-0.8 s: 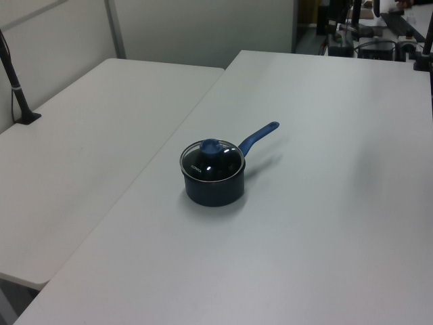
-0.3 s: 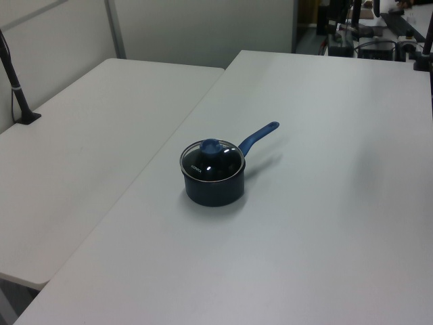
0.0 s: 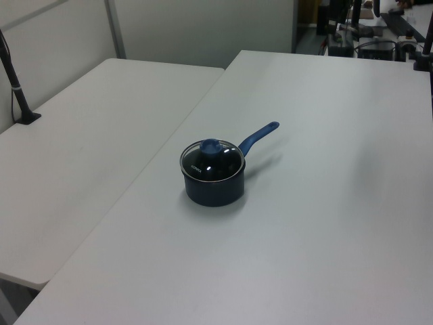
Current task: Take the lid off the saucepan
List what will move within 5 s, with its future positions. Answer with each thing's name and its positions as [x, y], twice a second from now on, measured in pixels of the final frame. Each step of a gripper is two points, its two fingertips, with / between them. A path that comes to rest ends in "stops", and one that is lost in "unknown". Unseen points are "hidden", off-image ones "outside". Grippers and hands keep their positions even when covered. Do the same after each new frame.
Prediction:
glass lid with blue knob: [212, 160] [212, 160] [212, 160] [212, 160] [212, 160] [212, 160] [212, 160] [213, 160] [214, 155] [234, 115] [284, 94]
gripper: [337, 25]/[327, 35] [337, 25]/[327, 35] [335, 25]/[328, 37] [307, 51]/[296, 64] [252, 102]/[224, 109] [224, 132]/[191, 129] [220, 145]/[189, 143] [218, 149]/[191, 149] [213, 148]/[193, 147] [225, 105]/[205, 105] [293, 65]/[280, 71]

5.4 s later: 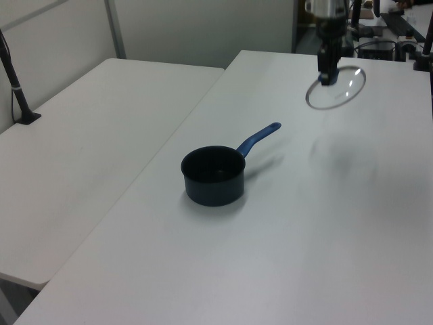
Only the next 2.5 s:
glass lid with blue knob: [336, 87] [340, 122] [340, 137] [337, 144] stops
gripper: [328, 81]/[321, 88] [335, 121]/[330, 128] [337, 126]/[332, 135] [336, 105]/[325, 116] [328, 54]/[311, 63] [335, 38]/[316, 46]

